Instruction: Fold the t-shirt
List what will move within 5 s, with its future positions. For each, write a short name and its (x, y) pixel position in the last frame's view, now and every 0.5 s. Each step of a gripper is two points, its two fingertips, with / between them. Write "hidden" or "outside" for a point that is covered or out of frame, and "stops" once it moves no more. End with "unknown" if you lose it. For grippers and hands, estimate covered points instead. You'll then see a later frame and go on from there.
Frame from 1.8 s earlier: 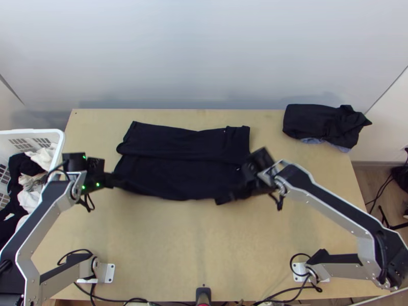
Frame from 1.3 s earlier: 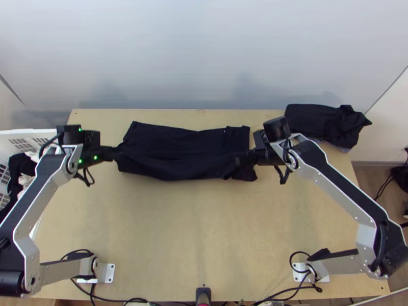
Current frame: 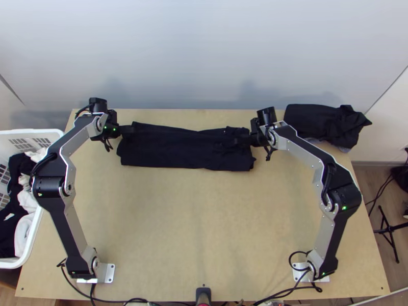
dark navy garment: (187, 149) (187, 149) (187, 148) (188, 147) (189, 147) (195, 147) (204, 147) (212, 147) (220, 148) stops
robot's left gripper: (119, 134)/(130, 134) (107, 129)/(125, 126) (113, 144)/(129, 140) (125, 148)/(138, 145) (134, 136)/(134, 135) (147, 129)/(148, 128) (177, 131)/(178, 131) (209, 139)/(210, 139) (240, 143)/(241, 144) (238, 131)/(255, 141) (203, 120)/(221, 129)
robot's right gripper: (240, 141)/(247, 141) (241, 124)/(262, 123) (247, 135)/(269, 132) (250, 140)/(273, 138) (251, 150)/(273, 148) (252, 154)/(274, 153) (257, 161)/(279, 160) (262, 166)/(283, 166) (264, 171)/(286, 172) (261, 177)/(282, 178) (248, 164)/(265, 169)

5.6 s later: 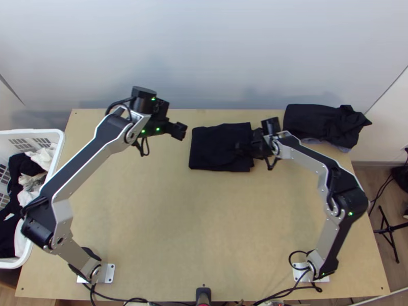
dark navy garment: (222, 147) (228, 140) (275, 119) (304, 91) (313, 103) (322, 115) (325, 120) stops
robot's left gripper: (167, 119)/(187, 128) (154, 130)/(174, 138) (139, 137)/(159, 143) (135, 141)/(155, 146) (134, 143)/(154, 148) (135, 143)/(155, 148) (132, 145)/(153, 150) (124, 149)/(145, 153) (96, 160)/(119, 161) (86, 178)/(110, 181) (82, 183)/(107, 185)
robot's right gripper: (231, 151)/(244, 154) (241, 138)/(244, 138) (276, 112)/(279, 112) (303, 83)/(306, 83) (327, 97)/(329, 97) (334, 125)/(337, 125) (328, 128)/(346, 131) (340, 122)/(363, 125) (309, 159)/(334, 157) (291, 184)/(315, 179) (285, 190)/(310, 184)

